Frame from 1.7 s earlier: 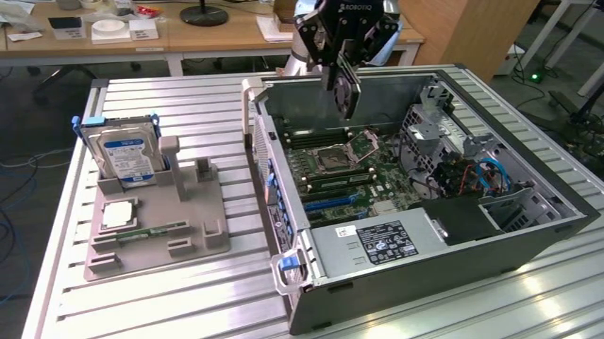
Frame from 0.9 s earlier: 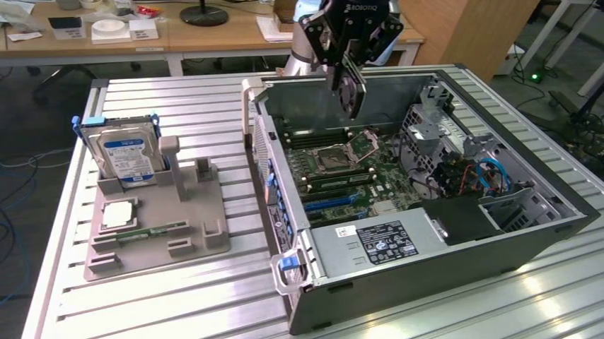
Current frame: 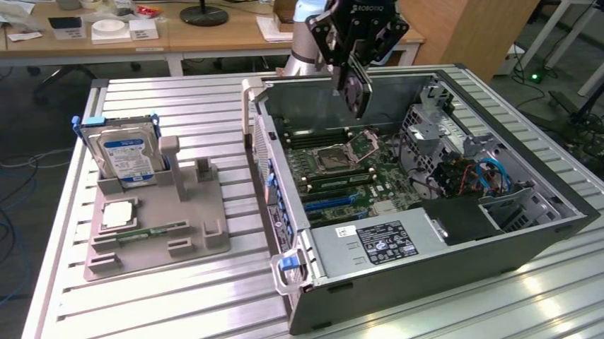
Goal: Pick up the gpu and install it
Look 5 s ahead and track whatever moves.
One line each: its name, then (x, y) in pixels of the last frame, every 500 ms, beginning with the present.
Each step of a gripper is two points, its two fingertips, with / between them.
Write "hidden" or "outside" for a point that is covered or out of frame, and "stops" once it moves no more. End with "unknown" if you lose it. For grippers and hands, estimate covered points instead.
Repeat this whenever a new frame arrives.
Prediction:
graphics card: (355, 78) (358, 77) (362, 77) (365, 77) stops
gripper: (348, 86)/(336, 87) (351, 86)/(339, 87) (354, 86)/(343, 87) (358, 86)/(346, 86) (362, 85)/(350, 86) stops

